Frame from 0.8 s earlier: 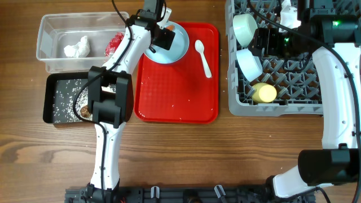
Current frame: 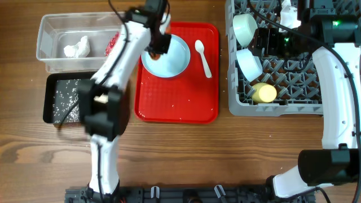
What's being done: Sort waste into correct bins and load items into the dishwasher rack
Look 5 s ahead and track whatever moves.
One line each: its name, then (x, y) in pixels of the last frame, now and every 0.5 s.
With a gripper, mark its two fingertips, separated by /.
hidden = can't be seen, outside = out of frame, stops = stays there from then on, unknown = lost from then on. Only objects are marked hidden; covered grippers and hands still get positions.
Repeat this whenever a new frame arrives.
orange carrot: (160, 45) (87, 80) (96, 97) stops
light blue plate: (166, 55) (166, 55) (166, 55) (166, 55) (172, 60) (232, 29) hidden hidden (280, 30) stops
robot's left gripper: (156, 48)/(162, 50) (86, 84)/(93, 82) (87, 108)/(109, 96) (67, 91)/(94, 74) (62, 88)/(90, 70) stops
robot's right gripper: (249, 47)/(277, 51) (210, 40)/(236, 37) (183, 57)/(205, 54) (180, 65)/(193, 63) (189, 63)/(189, 63) (262, 1)/(263, 1) (325, 6)/(325, 6) (291, 23)/(304, 20) (218, 13)/(248, 1) (193, 53)/(210, 49) (201, 56)/(201, 56)

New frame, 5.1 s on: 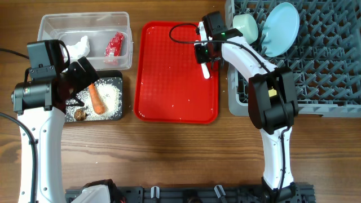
white plastic spoon: (202, 59) (264, 57) (283, 78) (277, 85) stops
robot's left gripper: (62, 88)/(90, 70) (62, 88)/(90, 70) (62, 88)/(90, 70) (62, 88)/(90, 70) (62, 88)/(90, 70) (62, 88)/(90, 70) (62, 88)/(90, 70) (62, 88)/(90, 70) (62, 88)/(90, 70) (82, 100)/(107, 89) (87, 112)/(112, 105)
robot's right gripper: (201, 57)/(202, 56) (265, 42)/(266, 42) (290, 76)/(291, 76) (270, 69)/(294, 68) (331, 82)/outside (315, 104)/outside (243, 112)/(276, 96) (258, 105)/(290, 101) stops

